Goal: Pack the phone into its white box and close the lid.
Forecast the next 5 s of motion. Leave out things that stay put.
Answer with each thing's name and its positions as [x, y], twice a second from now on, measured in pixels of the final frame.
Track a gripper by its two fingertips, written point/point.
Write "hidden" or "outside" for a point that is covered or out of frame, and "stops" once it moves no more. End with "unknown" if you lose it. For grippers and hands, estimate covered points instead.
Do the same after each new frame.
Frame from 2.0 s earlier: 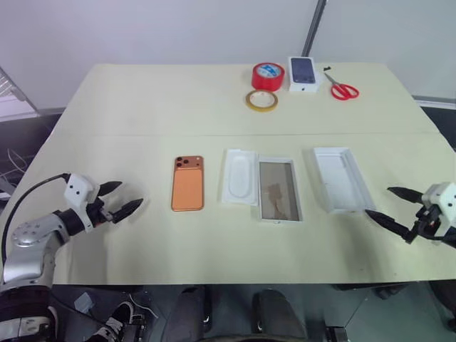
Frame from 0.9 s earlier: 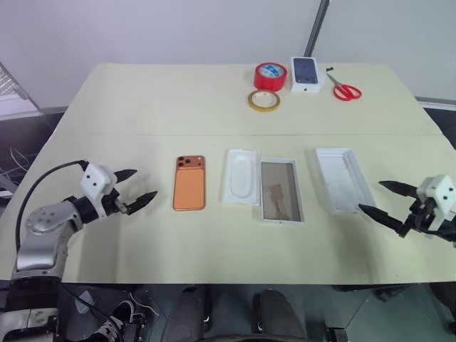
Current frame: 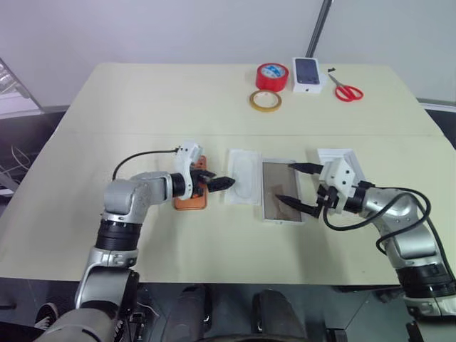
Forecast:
white moulded insert tray: [242, 177] [245, 177] [253, 179] [244, 165] [243, 155] [254, 148] [261, 170] [262, 177] [262, 176] [260, 186] [256, 192]
white box base with brown interior: [281, 191] [284, 192] [295, 193] [296, 193] [294, 187] [262, 179] [262, 179] [262, 179] [262, 179] [260, 188] [256, 193]
left gripper: [229, 180]/[235, 181] [242, 182]/[247, 180] [238, 190]/[242, 188] [229, 177]/[233, 176] [229, 169]/[232, 167] [239, 164]/[242, 162] [252, 180]/[256, 178] [235, 159]/[239, 158] [204, 160]/[210, 160] [198, 161]/[202, 160] [187, 159]/[191, 160]
right gripper: [287, 165]/[274, 195] [289, 164]/[274, 192] [289, 163]/[275, 192] [292, 195]/[286, 227] [288, 214]/[284, 219] [259, 191]/[256, 209] [299, 194]/[294, 212] [288, 157]/[286, 161] [256, 177]/[254, 180] [257, 196]/[256, 198] [247, 195]/[246, 197]

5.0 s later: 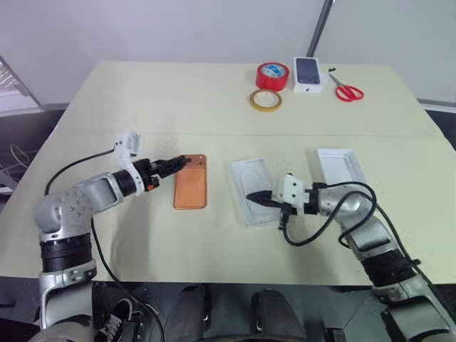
orange phone: [190, 182] [190, 182] [190, 182] [193, 178] [193, 178] [191, 182] [195, 180] [195, 180] [212, 151] [228, 163] [236, 171]
white moulded insert tray: [256, 192] [256, 192] [256, 192] [256, 192] [254, 192] [254, 192] [254, 192] [254, 192] [243, 175] stops
white box base with brown interior: [256, 193] [256, 193] [256, 193] [256, 193] [254, 193] [254, 193] [254, 193] [254, 193] [243, 176] stops
left gripper: [187, 159]/[191, 160] [173, 174]/[176, 173] [178, 177]/[184, 174] [198, 179]/[204, 176] [195, 182]/[199, 180] [192, 187]/[196, 185] [196, 186]/[200, 184] [196, 185]/[199, 183] [214, 158]/[218, 155] [229, 170]/[234, 167] [228, 172]/[232, 170]
right gripper: [247, 195]/[246, 197] [210, 181]/[209, 183] [209, 184]/[208, 186] [209, 184]/[208, 186] [209, 183]/[207, 185] [237, 192]/[236, 220] [259, 219]/[261, 232] [257, 221]/[257, 225] [238, 199]/[238, 203] [242, 195]/[239, 221] [261, 178]/[257, 196]

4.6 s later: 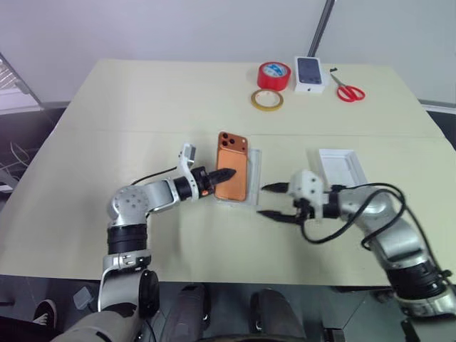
orange phone: [232, 167] [237, 172] [241, 177] [250, 178] [282, 184] [286, 190] [286, 190] [285, 189] stops
white moulded insert tray: [239, 177] [240, 177] [241, 177] [250, 178] [282, 184] [286, 190] [286, 190] [285, 189] stops
white box base with brown interior: [239, 178] [240, 178] [241, 178] [250, 179] [282, 186] [286, 191] [286, 191] [286, 191] stops
white box lid with orange phone picture: [345, 181] [348, 182] [350, 182] [350, 182] [350, 182] [350, 182] [350, 182] [348, 182] [345, 181] [343, 180] [324, 151]
left gripper: [232, 173]/[237, 171] [226, 172]/[230, 169] [220, 171]/[224, 169] [224, 174]/[228, 175] [260, 185]/[263, 186] [258, 184]/[262, 186] [234, 162]/[245, 176] [221, 156]/[235, 180] [217, 167]/[228, 195] [214, 178]/[222, 210] [213, 168]/[224, 198]
right gripper: [261, 188]/[256, 212] [262, 175]/[257, 192] [262, 167]/[258, 177] [271, 177]/[270, 179] [302, 182]/[301, 185] [306, 185]/[305, 190] [327, 160]/[312, 176] [337, 157]/[317, 174] [330, 174]/[319, 184] [324, 192]/[320, 193] [310, 164]/[306, 164]

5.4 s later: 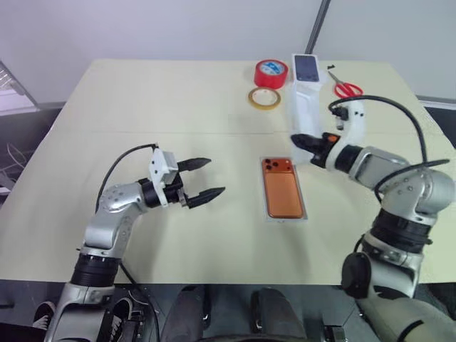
white box lid with orange phone picture: [305, 123] [254, 160] [247, 184] [268, 182] [276, 189] [280, 188] [286, 187] [289, 186] stops
left gripper: [212, 160]/[226, 187] [218, 160]/[222, 167] [233, 170]/[237, 177] [256, 180]/[261, 187] [275, 181]/[279, 189] [265, 183]/[270, 190] [258, 185]/[263, 191] [265, 167]/[270, 174] [272, 150]/[277, 157] [285, 157]/[288, 165] [273, 161]/[282, 174]
right gripper: [294, 139]/[290, 137] [254, 177]/[251, 175] [247, 194]/[243, 192] [264, 173]/[258, 170] [318, 157]/[303, 158] [308, 163]/[300, 164] [304, 168]/[301, 167] [310, 160]/[306, 159] [316, 151]/[312, 151] [304, 160]/[300, 160] [303, 176]/[296, 181]

